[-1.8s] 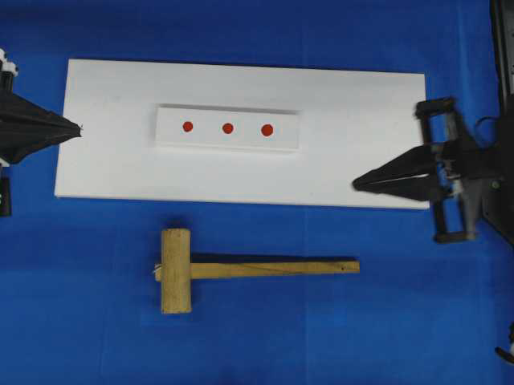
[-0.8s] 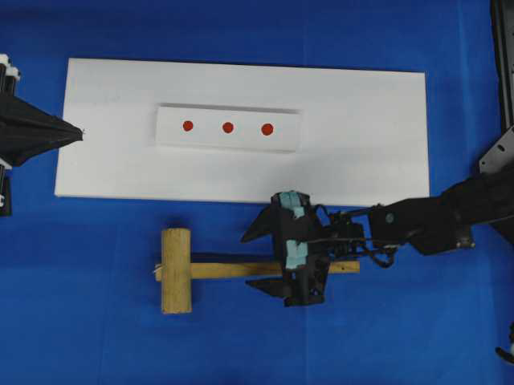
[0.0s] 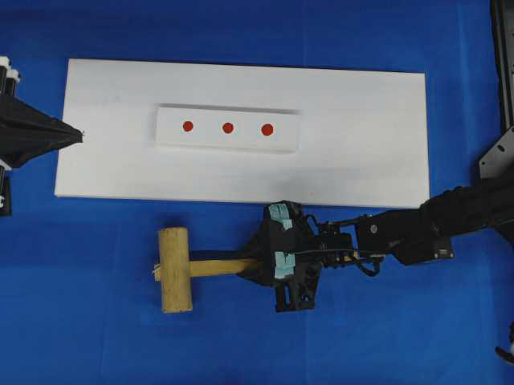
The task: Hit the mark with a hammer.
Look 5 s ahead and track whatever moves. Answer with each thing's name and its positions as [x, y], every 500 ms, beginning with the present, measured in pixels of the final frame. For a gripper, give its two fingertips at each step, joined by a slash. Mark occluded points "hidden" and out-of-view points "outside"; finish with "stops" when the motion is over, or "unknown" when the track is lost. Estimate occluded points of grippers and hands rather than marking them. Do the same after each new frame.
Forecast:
wooden mallet: [256, 267] [254, 230] [252, 192] [249, 158] [241, 136] [235, 121] stops
robot's left gripper: [79, 131]/[79, 136] [80, 132]/[79, 137] [80, 133]/[79, 137] [80, 133]/[80, 137] [80, 133]/[80, 137] [80, 133]/[80, 137] [80, 132]/[80, 136] [86, 99]/[77, 162] [117, 94]/[113, 157] [170, 98]/[170, 159] [172, 113]/[172, 143]
robot's right gripper: [241, 274]/[241, 265] [231, 272]/[231, 263] [234, 248]/[233, 238] [226, 155]/[227, 145] [223, 141]/[224, 130] [217, 120]/[217, 110] stops

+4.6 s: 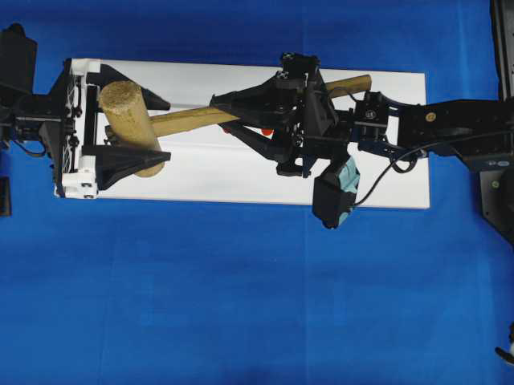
wooden mallet: [235, 118] [235, 119] [234, 119] [234, 123] [234, 127] [234, 131] [235, 131] [240, 134] [251, 125] [263, 109] [272, 99]
robot's left gripper: [170, 100]/[171, 155] [172, 113]/[172, 143] [171, 113]/[172, 144] [172, 120]/[171, 154] [172, 120]/[171, 154] [172, 123]/[171, 158] [172, 123]/[171, 158] [172, 108]/[170, 171] [122, 107]/[119, 173] [84, 109]/[80, 174] [85, 110]/[80, 175]
robot's right gripper: [217, 116]/[217, 107] [219, 117]/[218, 107] [232, 147]/[224, 81] [244, 154]/[243, 82] [233, 163]/[232, 94] [231, 134]/[231, 128] [231, 134]/[231, 128] [232, 135]/[231, 130] [252, 138]/[252, 133] [263, 138]/[263, 133] [264, 100]/[265, 95]

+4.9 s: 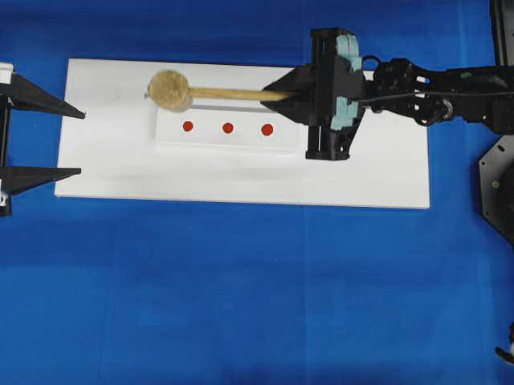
wooden mallet: [273, 95] [269, 113] [279, 116] [297, 110] [313, 107] [317, 116] [355, 107] [354, 129] [342, 131] [331, 127] [293, 133]
robot's right gripper: [264, 101]/[265, 96] [262, 117]/[263, 112] [265, 127]/[266, 123] [286, 105]/[287, 100] [305, 121]/[306, 116] [308, 125]/[309, 121] [353, 110]/[355, 105] [350, 140]/[351, 136] [349, 130]/[350, 125] [348, 124]/[349, 119] [284, 137]/[284, 132]

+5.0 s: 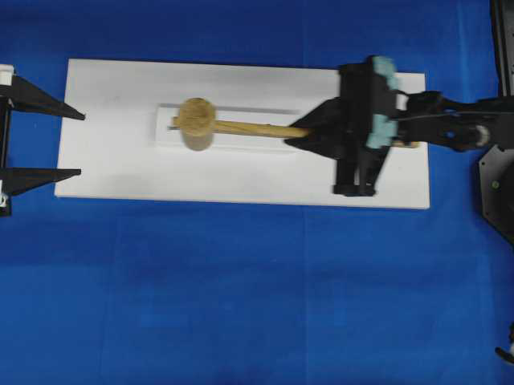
wooden mallet: [294, 132] [260, 140] [259, 140] [259, 140] [259, 141] [258, 141] [255, 142] [252, 144] [251, 147] [253, 148] [255, 149]
robot's left gripper: [85, 111]/[80, 176] [86, 110]/[82, 175] [148, 113]/[146, 179] [198, 116]/[197, 180] [198, 126]/[198, 158] [197, 127]/[197, 159] [195, 129]/[196, 160] [192, 138]/[197, 160] [192, 155]/[199, 160] [197, 154]/[204, 158] [198, 157]/[205, 161]
robot's right gripper: [286, 137]/[287, 132] [253, 145]/[253, 140] [253, 144]/[253, 139] [253, 144]/[253, 139] [253, 145]/[253, 140] [253, 147]/[254, 140] [250, 172]/[256, 113] [248, 168]/[252, 106] [248, 166]/[251, 103] [246, 173]/[247, 113] [244, 149]/[244, 138]

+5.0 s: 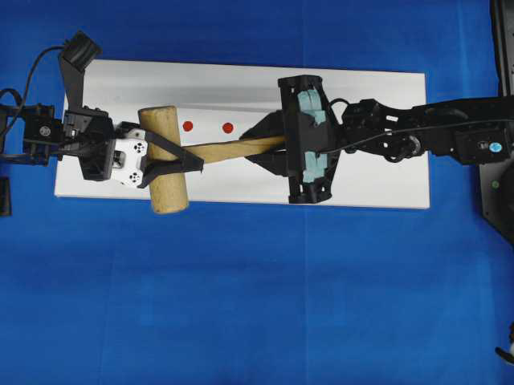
wooden mallet: [255, 149] [256, 152] [260, 151] [282, 151] [296, 150] [297, 159] [285, 212] [273, 254] [261, 276] stops
robot's left gripper: [198, 157]/[205, 161] [196, 157]/[204, 162] [192, 156]/[207, 166] [172, 160]/[192, 171] [149, 175]/[164, 192] [145, 154]/[153, 188] [120, 117]/[117, 174] [101, 107]/[99, 165] stops
robot's right gripper: [244, 149]/[244, 140] [244, 151]/[244, 144] [245, 151]/[245, 144] [258, 155]/[258, 147] [287, 155]/[287, 147] [288, 168]/[288, 161] [277, 230]/[277, 223] [257, 255]/[257, 248] [250, 287]/[251, 280] [248, 288]/[249, 282] [248, 288]/[249, 277]

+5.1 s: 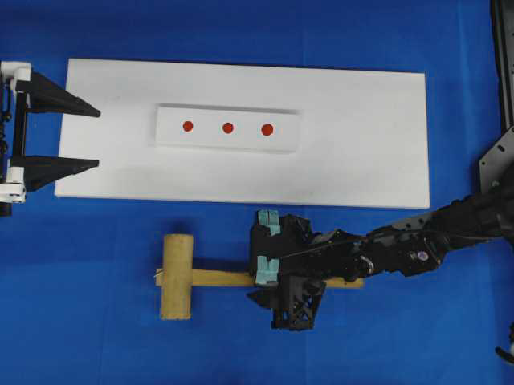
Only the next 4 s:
robot's left gripper: [101, 110]/[99, 167] [100, 112]/[98, 168] [97, 110]/[95, 166] [93, 109]/[91, 166] [92, 111]/[90, 167] [88, 108]/[85, 166] [63, 108]/[58, 169] [61, 120]/[56, 178] [61, 121]/[56, 178]
robot's right gripper: [244, 297]/[249, 269] [241, 304]/[247, 262] [245, 292]/[246, 242] [252, 232]/[256, 183] [265, 157]/[273, 112] [354, 150]/[355, 99] [420, 175]/[418, 125] [417, 169]/[419, 123] [417, 169]/[419, 123]

